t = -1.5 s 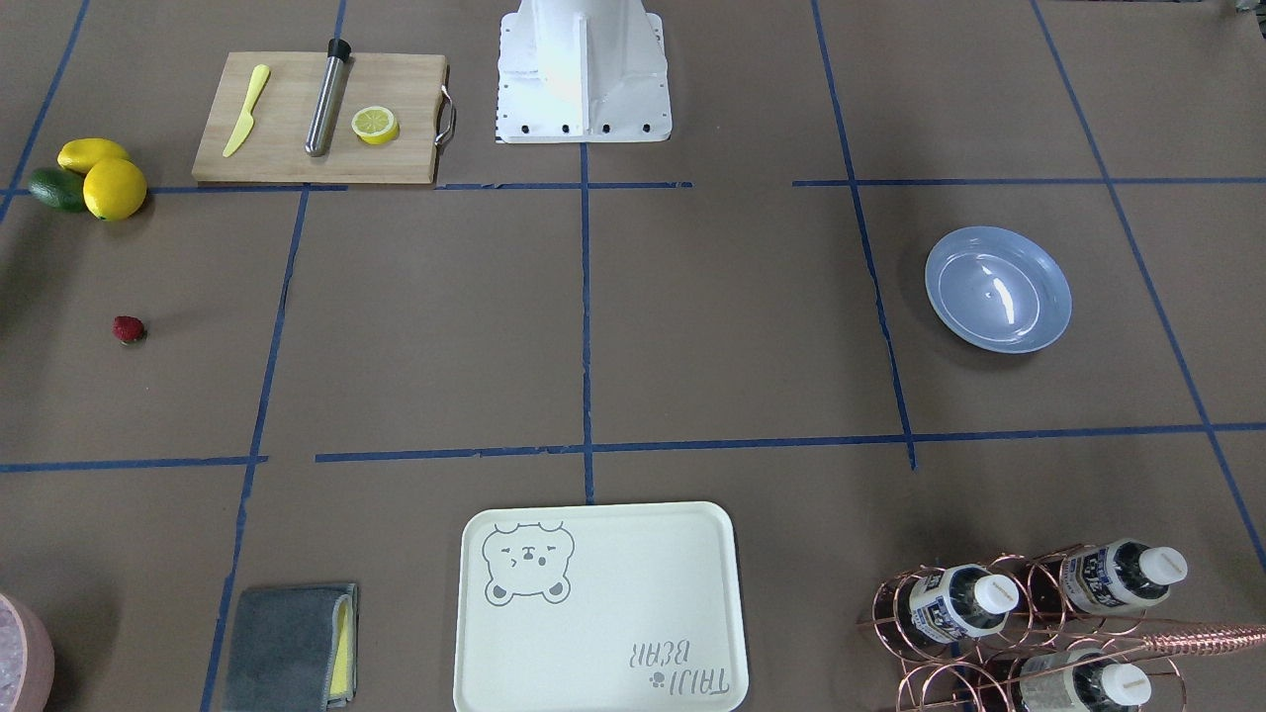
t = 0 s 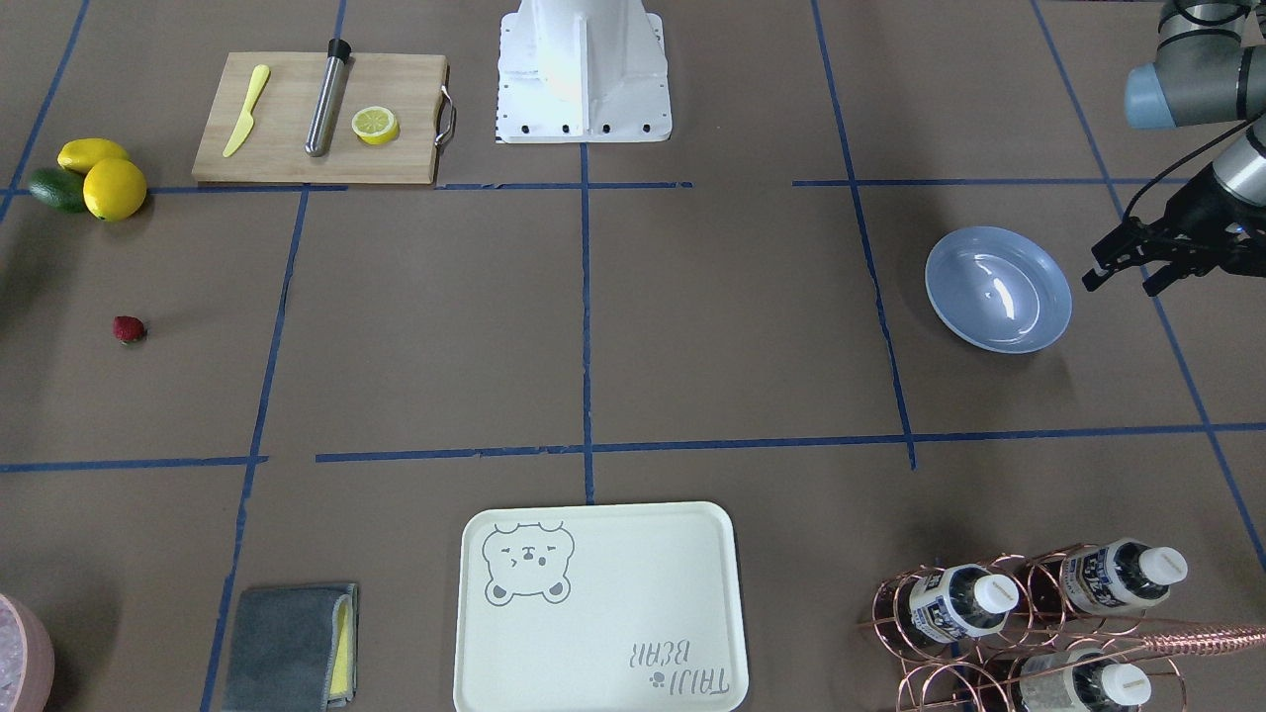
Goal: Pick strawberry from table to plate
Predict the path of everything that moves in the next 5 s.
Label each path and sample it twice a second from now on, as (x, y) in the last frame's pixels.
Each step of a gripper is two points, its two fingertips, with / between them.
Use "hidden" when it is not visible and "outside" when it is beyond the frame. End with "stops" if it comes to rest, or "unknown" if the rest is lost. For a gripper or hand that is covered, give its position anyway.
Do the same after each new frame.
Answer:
blue plate: (999, 289) (999, 289) (999, 289) (997, 288) (986, 285) (975, 282) (892, 289) (772, 301) (652, 313) (605, 302) (578, 289)
robot's left gripper: (1144, 292)/(1087, 286) (1098, 298)/(1047, 296) (1091, 302)/(1048, 301) (1083, 302)/(1045, 301) (1064, 302)/(1050, 302) (1052, 293)/(1049, 292) (1041, 274)/(1038, 274) (952, 323)/(949, 323) (736, 302)/(733, 303) (656, 278)/(653, 278) (655, 276)/(650, 276)

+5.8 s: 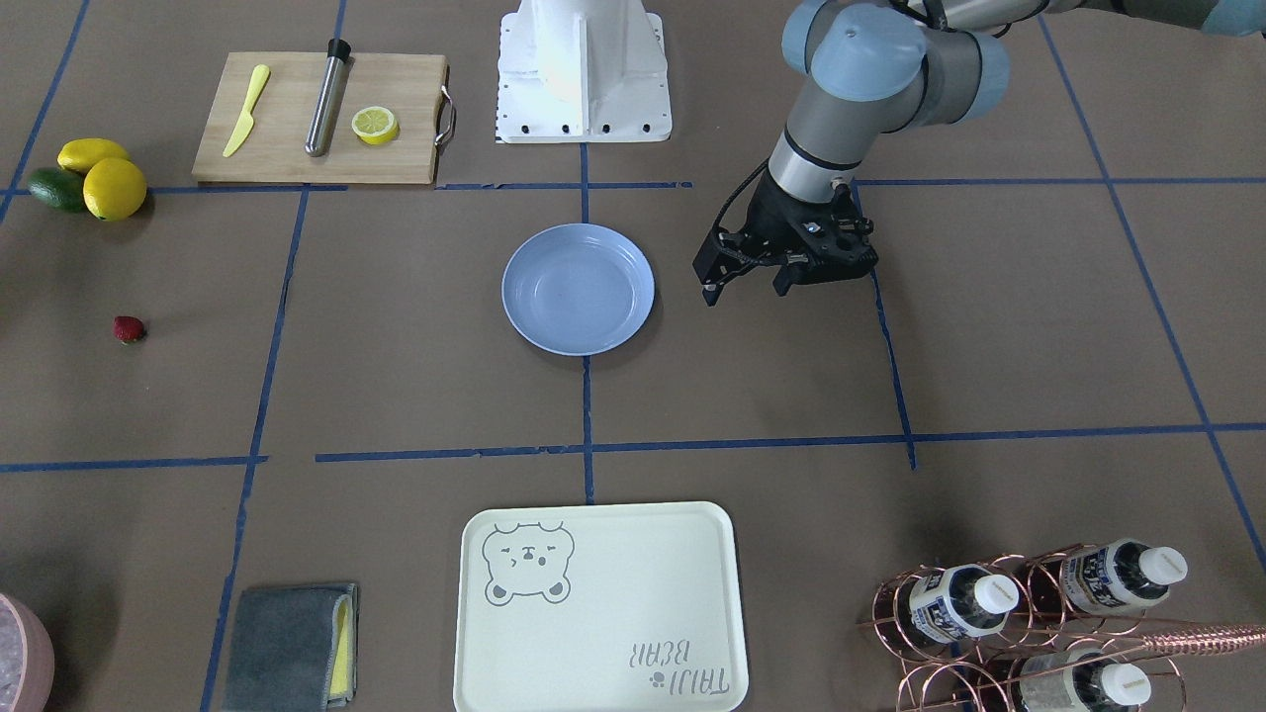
red strawberry: (129, 328) (129, 328) (129, 328) (129, 328) (129, 328) (129, 328) (130, 328) (145, 321) (239, 313) (369, 304) (499, 296)
robot's left gripper: (776, 291)/(711, 299) (902, 300)/(823, 308) (963, 311)/(880, 317) (972, 313)/(887, 319) (972, 314)/(888, 320) (974, 314)/(889, 320) (973, 314)/(889, 320) (977, 315)/(892, 321) (1052, 327)/(960, 328) (1223, 334)/(1123, 327) outside/(1260, 296)
robot's right gripper: outside (89, 315)/(8, 320) (138, 323)/(61, 329) (150, 335)/(83, 340) (152, 339)/(93, 343) (154, 337)/(107, 341) (146, 337)/(120, 339) (156, 333)/(130, 336) (214, 316)/(187, 321) (371, 296)/(344, 299) (529, 293)/(505, 294)

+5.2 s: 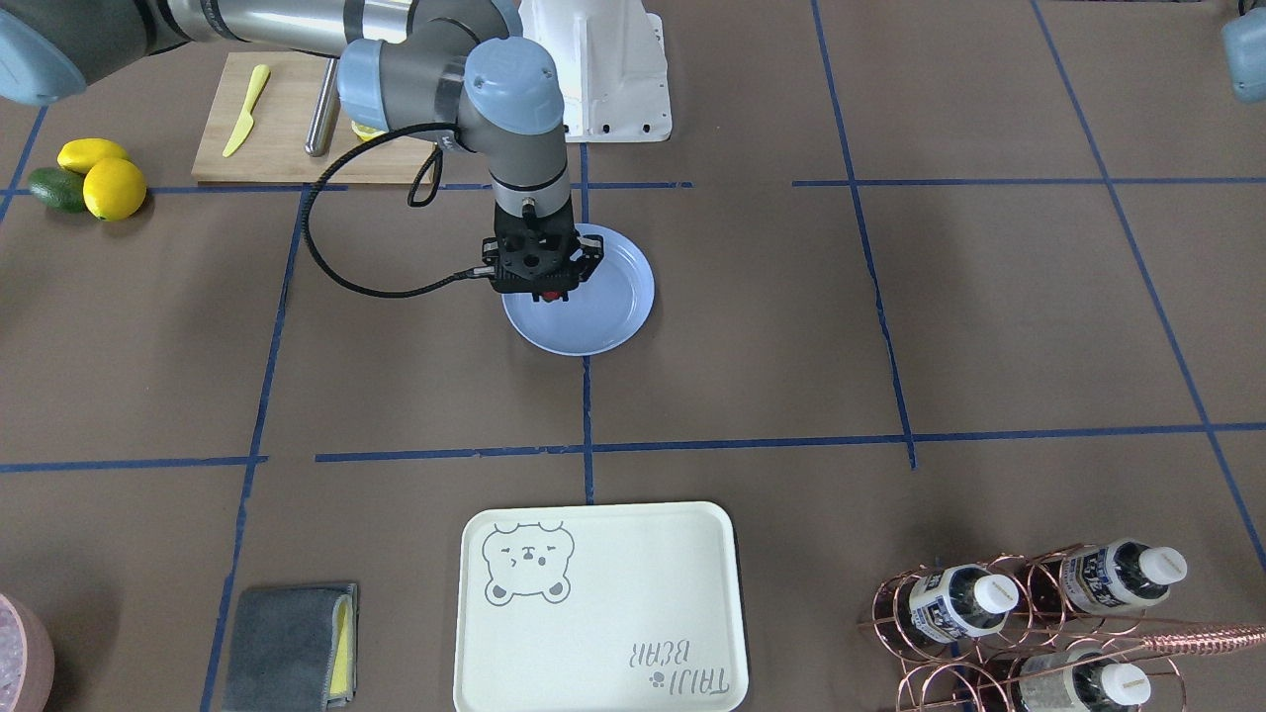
red strawberry: (552, 293) hidden hidden hidden (580, 293) stops
robot's right gripper: (561, 297)/(536, 298) (595, 299)/(571, 300) (593, 303)/(570, 303) (600, 300)/(564, 301) (606, 262)/(531, 263) (416, 240)/(323, 248) (115, 258)/(8, 278) outside outside outside outside

